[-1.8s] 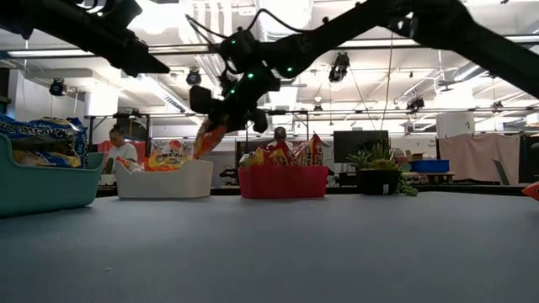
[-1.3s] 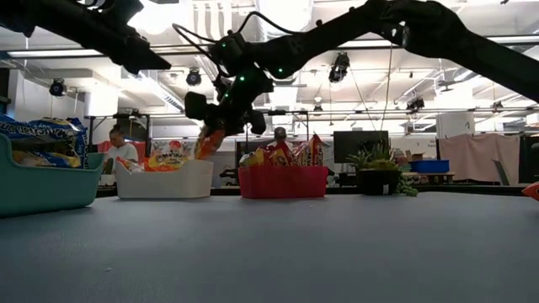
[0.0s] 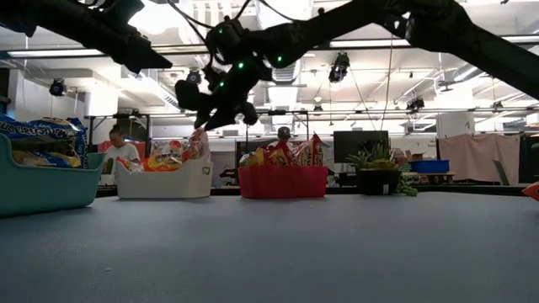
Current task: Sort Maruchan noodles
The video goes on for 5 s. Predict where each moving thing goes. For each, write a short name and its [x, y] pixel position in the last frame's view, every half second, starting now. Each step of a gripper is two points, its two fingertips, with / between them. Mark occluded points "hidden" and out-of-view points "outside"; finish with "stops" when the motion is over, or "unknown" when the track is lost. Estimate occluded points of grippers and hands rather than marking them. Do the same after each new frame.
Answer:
robot's left gripper: [169, 63]/[170, 64] [174, 62]/[176, 63] [175, 90]/[176, 91] [172, 119]/[173, 119] [169, 135]/[171, 135] [160, 146]/[166, 147] [164, 156]/[170, 156] [167, 163]/[167, 163] [168, 156]/[168, 156] [172, 160]/[179, 161] [172, 165]/[177, 166]
robot's right gripper: [197, 123]/[204, 125] [221, 101]/[224, 101] [276, 99]/[277, 99] [315, 93]/[316, 94] [325, 96]/[326, 96] stops

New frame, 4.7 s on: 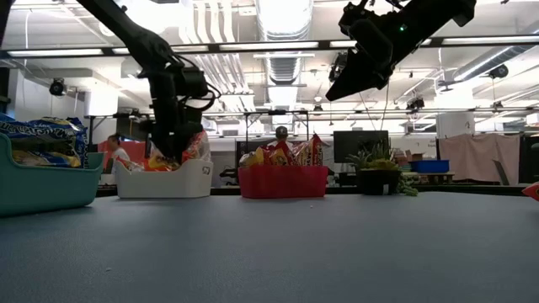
orange Maruchan noodle packet: [535, 191] [535, 191] [535, 191] [535, 191] [535, 191] [535, 191] [535, 191] [515, 191] [446, 191] [392, 191] [392, 191]
robot's left gripper: [171, 163]/[180, 164] [174, 165]/[174, 165] [180, 157]/[180, 157] [181, 146]/[181, 146] [192, 110]/[192, 110] [210, 77]/[210, 77] [211, 69]/[211, 69] [214, 66]/[214, 66] [219, 60]/[219, 60] [231, 91]/[231, 91] [262, 91]/[262, 91]
robot's right gripper: [327, 98]/[327, 98] [327, 98]/[327, 98] [327, 98]/[327, 98] [327, 98]/[327, 98] [326, 97]/[327, 98] [368, 73]/[369, 77] outside outside [408, 101]/[410, 102] [428, 126]/[429, 127] [410, 153]/[411, 155]

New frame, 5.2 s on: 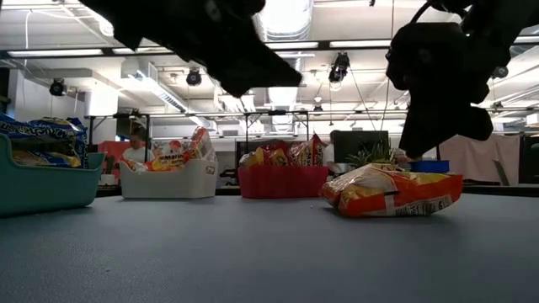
orange Maruchan noodle packet: [392, 191] [392, 191] [392, 191] [389, 188] [387, 187] [386, 187] [385, 186] [384, 186] [382, 184] [379, 183] [375, 179]
robot's left gripper: [295, 79]/[295, 79] [325, 125]/[325, 125] [348, 164]/[348, 164] [343, 191]/[343, 191] [340, 206]/[340, 206] [337, 211]/[337, 211] [337, 212]/[337, 212] [337, 211]/[337, 211] [338, 210]/[338, 210] [337, 199]/[337, 199] [326, 178]/[329, 180]
robot's right gripper: [404, 150]/[409, 156] [409, 141]/[427, 163] [422, 172]/[436, 193] [407, 169]/[420, 192] [387, 150]/[400, 178] [390, 164]/[405, 189] [382, 154]/[396, 183] [370, 171]/[382, 199] [370, 172]/[377, 189] [369, 170]/[376, 186] [369, 168]/[373, 183]

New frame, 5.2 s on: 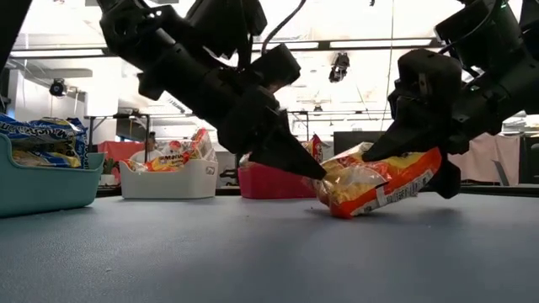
orange Maruchan noodle packet: [373, 178] [356, 167] [336, 160] [336, 159] [336, 157] [336, 155] [310, 147] [247, 129] [183, 111] [171, 128] [171, 144]
robot's left gripper: [319, 170]/[321, 172] [308, 132]/[309, 132] [302, 121]/[306, 119] [307, 135]/[302, 127] [320, 143]/[315, 134] [320, 142]/[318, 137] [310, 126]/[306, 120] [224, 78]/[224, 79] [168, 88]/[175, 89] [169, 122]/[176, 122] [175, 137]/[182, 138]
robot's right gripper: [367, 166]/[371, 179] [354, 150]/[355, 160] [338, 150]/[338, 155] [339, 150]/[338, 154] [338, 148]/[336, 152] [338, 137]/[336, 146] [346, 81]/[343, 102] [350, 42]/[350, 61] [345, 48]/[346, 63] stops

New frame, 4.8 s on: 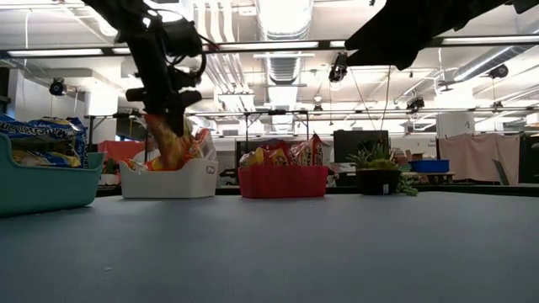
orange Maruchan noodle packet: [171, 143] [171, 146] [165, 150] [162, 151] [162, 150] [162, 150] [163, 151] [163, 152] [164, 151] [164, 151] [174, 157]
robot's left gripper: [172, 133]/[179, 134] [175, 139]/[184, 141] [169, 121]/[179, 127] [158, 127]/[165, 131] [144, 110]/[150, 113] [145, 132]/[146, 132] [156, 138]/[156, 138] [171, 136]/[171, 136] [156, 117]/[156, 117] [149, 139]/[149, 139] [158, 149]/[158, 149]

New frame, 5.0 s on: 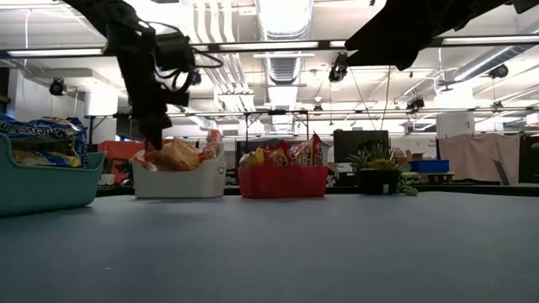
robot's left gripper: [158, 149]/[158, 149] [181, 127]/[181, 127] [196, 88]/[196, 88] [198, 59]/[198, 59] [168, 52]/[168, 52] [146, 55]/[146, 55] [135, 61]/[135, 61] [134, 72]/[134, 72] [134, 90]/[134, 90] [130, 86]/[130, 86] [130, 86]/[130, 86]
robot's right gripper: [345, 49]/[346, 63] [346, 49]/[346, 63] [351, 65]/[350, 75] [358, 87]/[362, 92] [377, 41]/[372, 54] [396, 35]/[389, 48] [420, 30]/[411, 45] [429, 34]/[420, 49] [425, 63]/[416, 73] [422, 84]/[415, 91] [421, 86]/[415, 93]

